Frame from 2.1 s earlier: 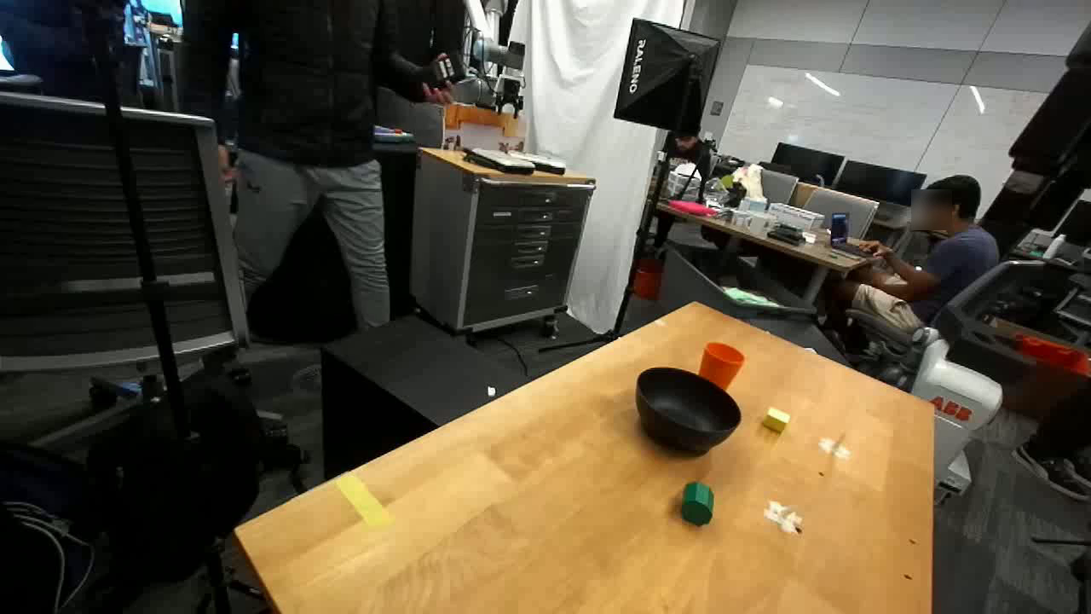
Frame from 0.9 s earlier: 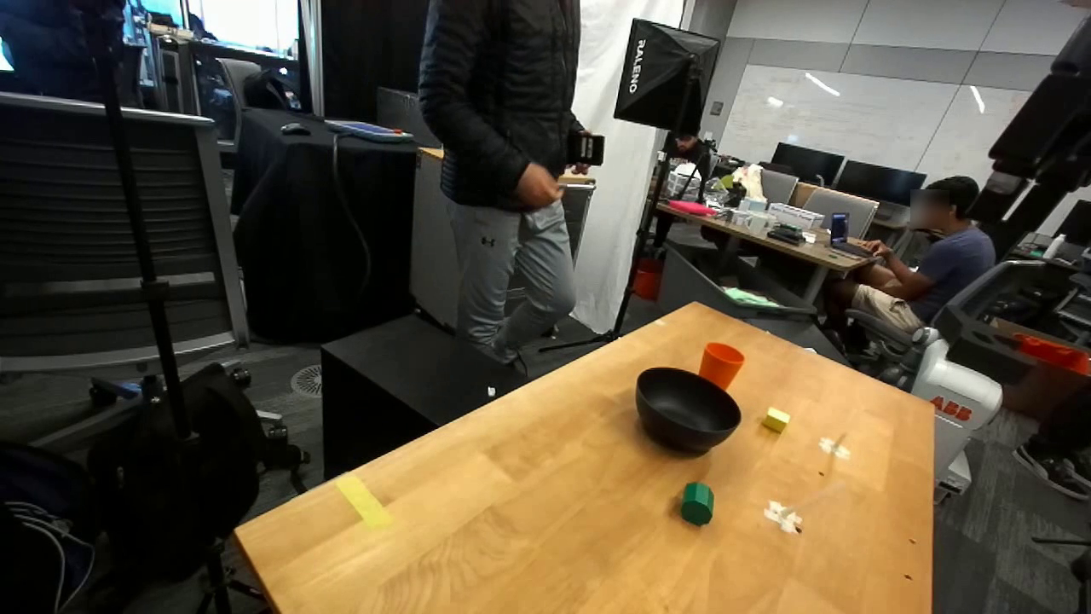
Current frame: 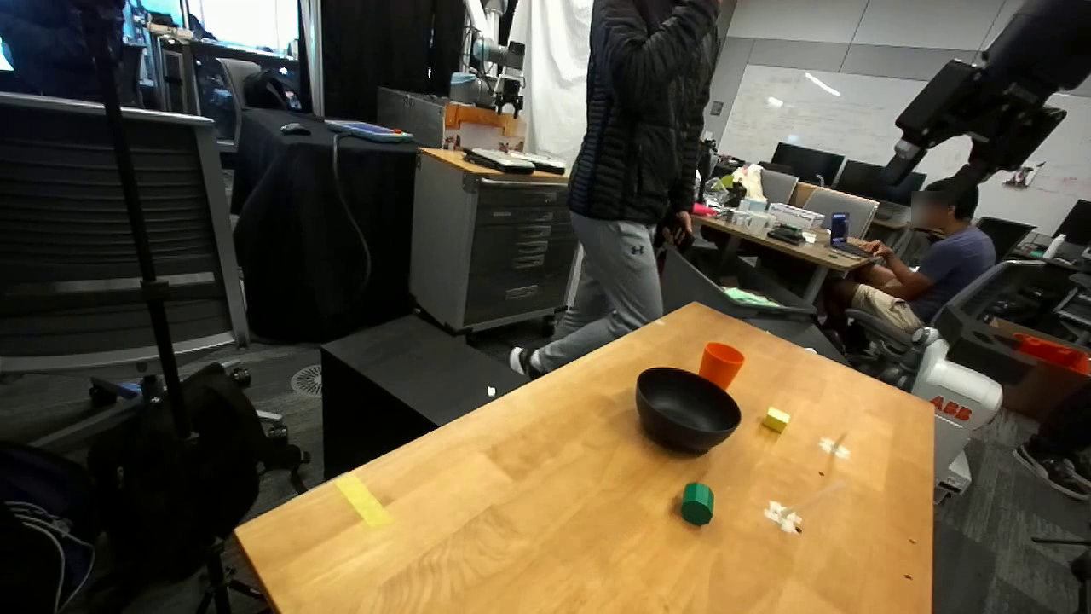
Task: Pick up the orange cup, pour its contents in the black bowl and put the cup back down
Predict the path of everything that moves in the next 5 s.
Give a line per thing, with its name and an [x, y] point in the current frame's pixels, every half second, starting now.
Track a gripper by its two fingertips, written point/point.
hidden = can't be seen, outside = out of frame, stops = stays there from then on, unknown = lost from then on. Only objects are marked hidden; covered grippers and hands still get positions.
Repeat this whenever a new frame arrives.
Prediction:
gripper: [944, 199]/[890, 182] [906, 191]/[851, 174] [864, 197]/[811, 181] [840, 219]/[789, 200] [838, 242]/[787, 223] [834, 263]/[784, 244] [828, 283]/[778, 265] [821, 303]/[772, 284] [810, 323]/[762, 305] [796, 330]/[748, 312] [775, 343]/[728, 326]

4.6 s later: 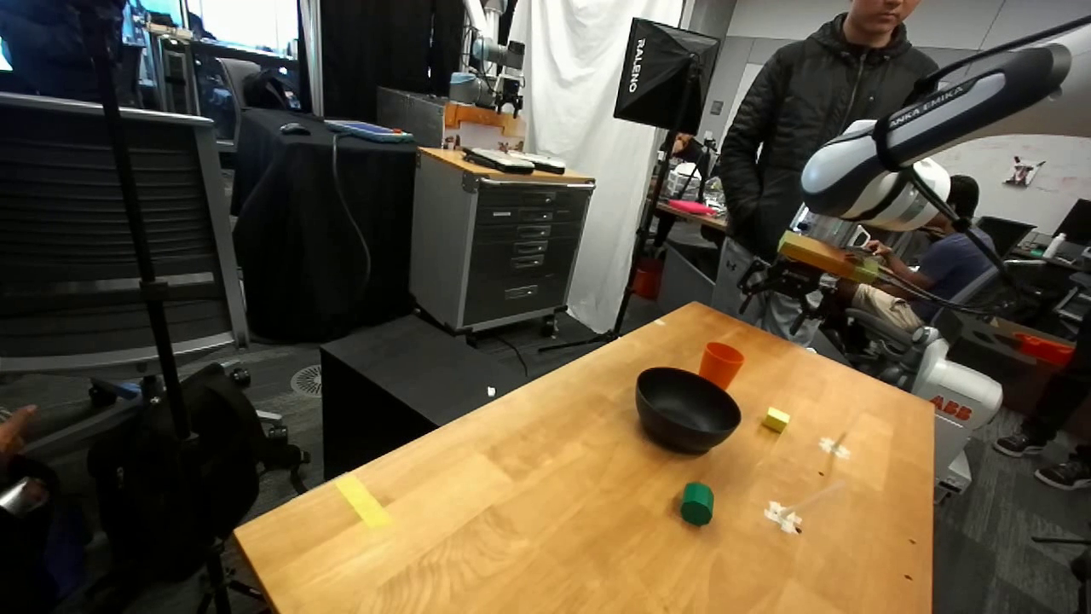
orange cup: [719, 368] [719, 368] [719, 368] [719, 368] [719, 368] [719, 368] [719, 368] [717, 366] [713, 358] [707, 348] [700, 340]
gripper: [792, 332]/[744, 314] [772, 347]/[725, 330] [773, 361]/[726, 344] [784, 366]/[737, 350] [781, 370]/[735, 353] [774, 368]/[730, 352] [754, 369]/[736, 362] [742, 358]/[740, 357] [738, 357]/[736, 356] [733, 338]/[731, 337] [721, 330]/[718, 330]

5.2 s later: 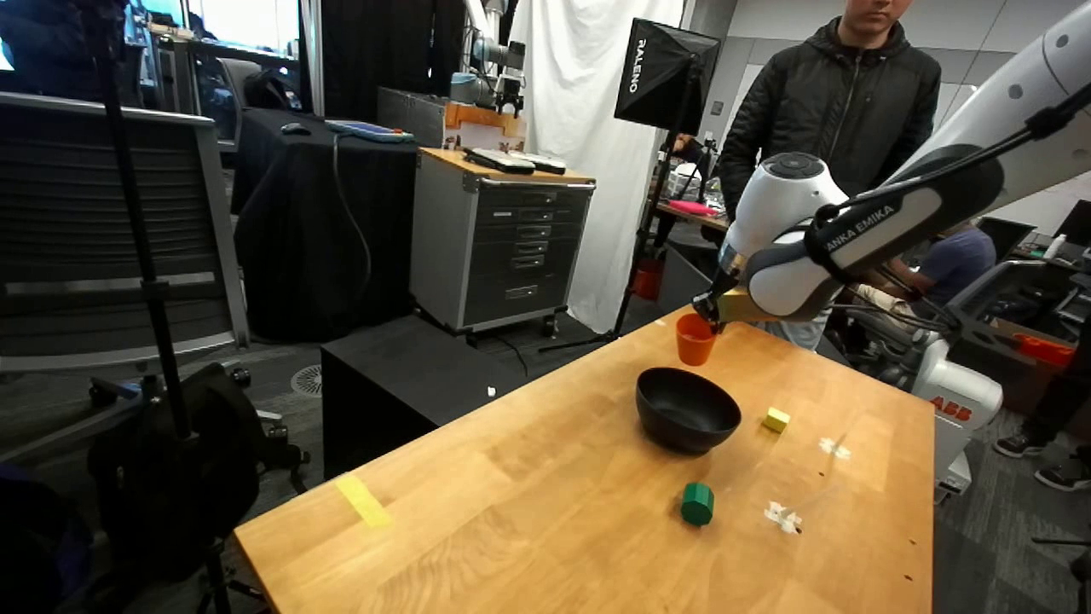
orange cup: [696, 339] [706, 333] [716, 338] [721, 346] [726, 337] [729, 301] [733, 317] [731, 341] stops
small yellow-green and white pieces: hidden [701, 338] [709, 343] [714, 351] [718, 356] hidden hidden hidden hidden hidden hidden
gripper: [717, 329]/[714, 329] [726, 321]/[724, 322] [735, 328]/[732, 329] [743, 352]/[740, 353] [745, 332]/[742, 334] [752, 286]/[749, 287] [753, 302]/[751, 304] [751, 326]/[749, 328] stops

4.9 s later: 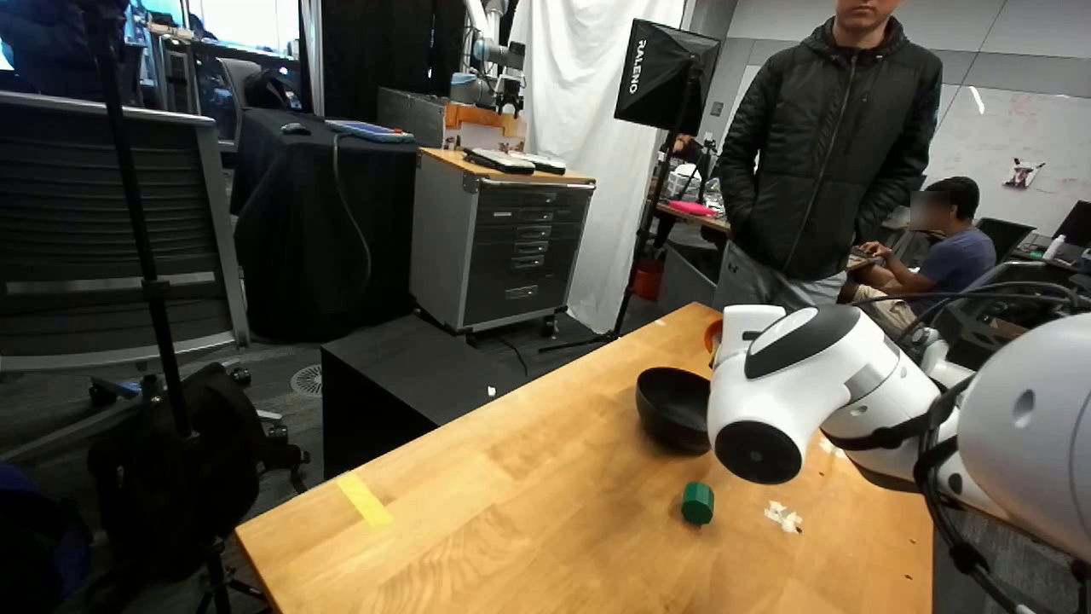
orange cup: [730, 339] [736, 335] [743, 329] [750, 320] [751, 308] [748, 303] [738, 308] [731, 317] [727, 327] stops
gripper: [747, 323]/[744, 325] [751, 322]/[749, 324] [757, 318]/[754, 319] [764, 310]/[761, 312] [763, 304]/[761, 306] [758, 298]/[756, 299] [746, 303]/[744, 305] [740, 307]/[737, 309] [743, 319]/[741, 320] stops

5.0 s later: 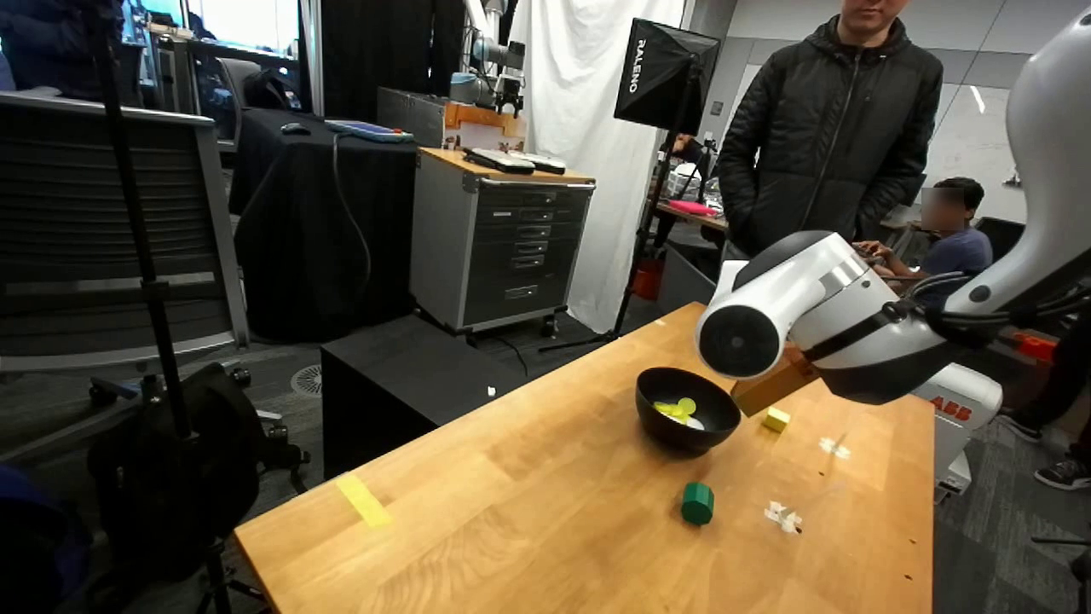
orange cup: [723, 333] [723, 329] [724, 322] [729, 308] [740, 297] [754, 290] [765, 303] [755, 324] [734, 341] [723, 362] [721, 371]
gripper: [737, 322]/[734, 323] [743, 317]/[741, 318] [744, 307]/[742, 308] [757, 296]/[754, 295] [761, 286]/[758, 285] [779, 284]/[776, 283] [798, 299]/[796, 298] [787, 325]/[785, 324] [760, 340]/[757, 339] [748, 361]/[746, 360] [747, 371]/[745, 370]

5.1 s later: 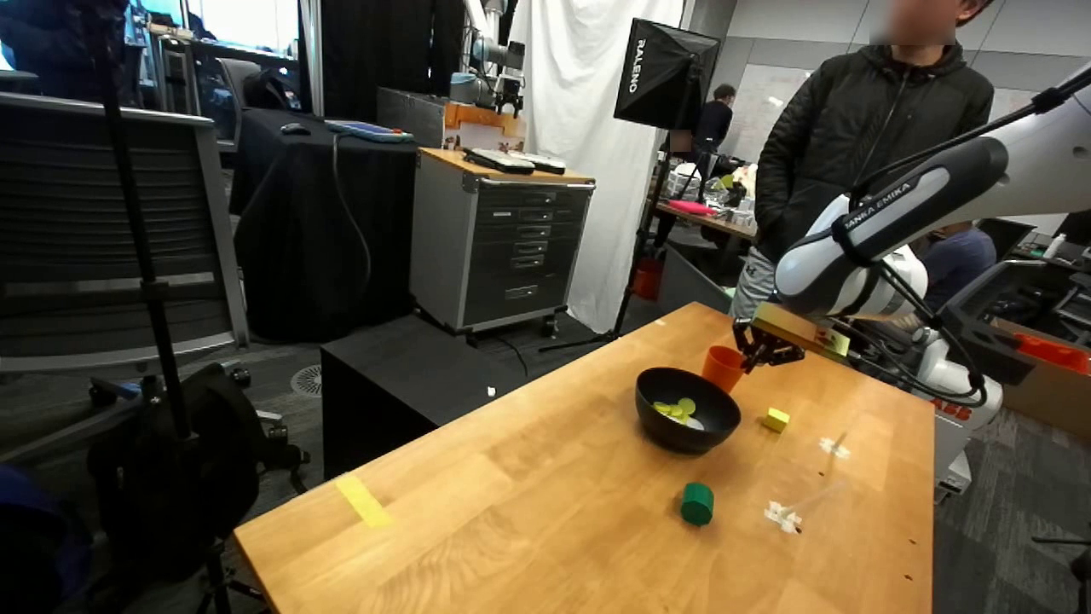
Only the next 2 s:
gripper: [746, 370]/[744, 369] [747, 363]/[732, 355] [757, 346]/[718, 327] [763, 282]/[720, 261] [785, 234]/[742, 217]

